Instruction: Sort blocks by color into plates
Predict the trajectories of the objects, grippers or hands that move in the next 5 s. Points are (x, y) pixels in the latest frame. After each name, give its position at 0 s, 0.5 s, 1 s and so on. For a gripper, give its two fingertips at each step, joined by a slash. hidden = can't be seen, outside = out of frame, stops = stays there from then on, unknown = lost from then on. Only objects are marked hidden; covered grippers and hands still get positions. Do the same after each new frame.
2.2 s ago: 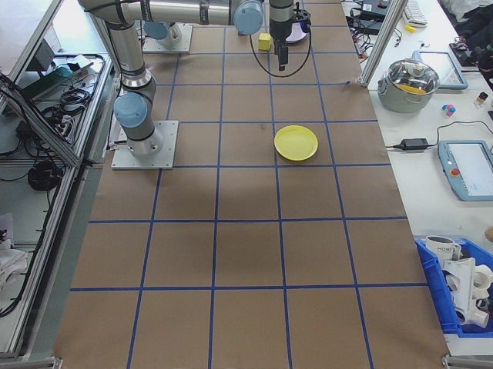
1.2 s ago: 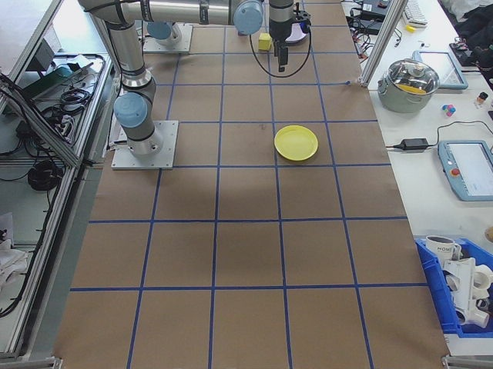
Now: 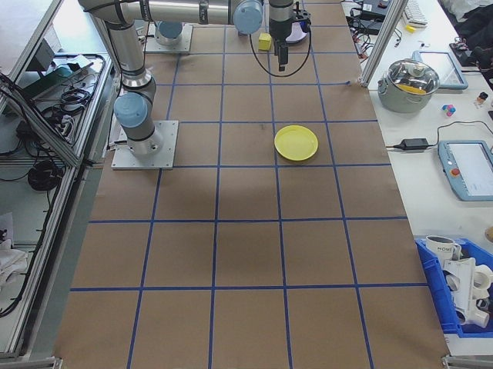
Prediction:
purple block: hidden hidden (243, 28) (243, 28) (243, 28) hidden hidden hidden hidden (294, 26) (295, 27)
robot's left gripper: (248, 11)/(255, 22) (242, 13)/(248, 24) (241, 15)/(247, 26) (244, 20)/(247, 29) (244, 24)/(247, 30) (246, 24)/(247, 29) (254, 11)/(255, 16) (280, 2)/(280, 7) (291, 10)/(292, 15) (295, 8)/(296, 16) (296, 8)/(297, 16)

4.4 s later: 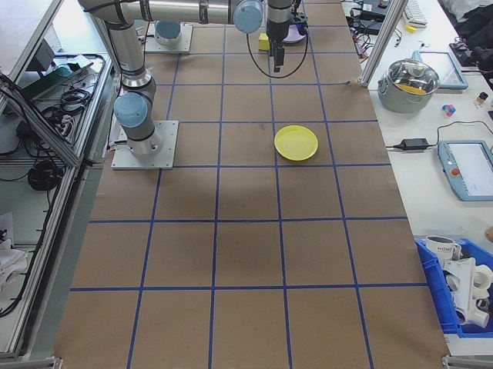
robot's left gripper: (295, 9)/(295, 15) (295, 8)/(296, 16) (295, 3)/(294, 12) (280, 19)/(276, 28) (275, 27)/(270, 35) (272, 32)/(269, 40) (269, 32)/(266, 40) (269, 34)/(266, 42) stops

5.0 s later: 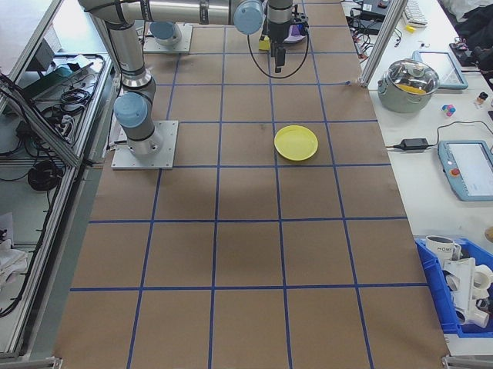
yellow block: (264, 42) (264, 40) (264, 38) (258, 46) (247, 63) (246, 74) (250, 82) (252, 88) stops
robot's left gripper: (266, 34)/(264, 42) (270, 40)/(269, 45) (271, 42)/(270, 45) (264, 42)/(264, 46) (249, 63)/(251, 68) (249, 82)/(250, 86) (252, 79)/(254, 89) (261, 66)/(264, 77) (278, 13)/(280, 23) outside outside
robot's right gripper: (274, 58)/(278, 72) (274, 58)/(278, 72) (274, 58)/(278, 72) (274, 58)/(278, 73) (274, 59)/(278, 73) (275, 58)/(279, 73) (275, 57)/(280, 71) (276, 56)/(282, 70) (274, 57)/(277, 72) (265, 63)/(266, 78) (258, 71)/(260, 85)

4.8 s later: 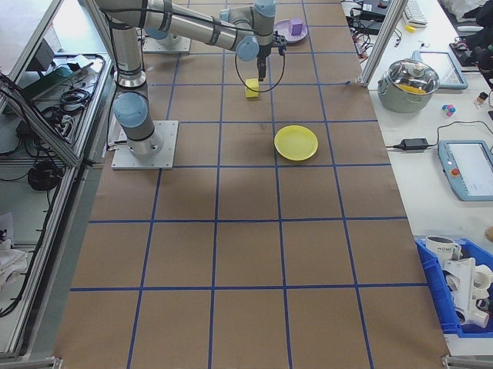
yellow block: (252, 88) (252, 88) (252, 88) (257, 87) (268, 85) (281, 88) (298, 103) (302, 117) (302, 131) (301, 141) (301, 141)
robot's right gripper: (261, 67)/(262, 81) (256, 75)/(258, 89) (252, 81)/(254, 95) (252, 85)/(255, 97) (261, 84)/(264, 93) (285, 83)/(287, 91) (302, 97)/(306, 106) (307, 121)/(311, 131) (300, 128)/(304, 138) (299, 124)/(305, 139) (303, 105)/(307, 121)

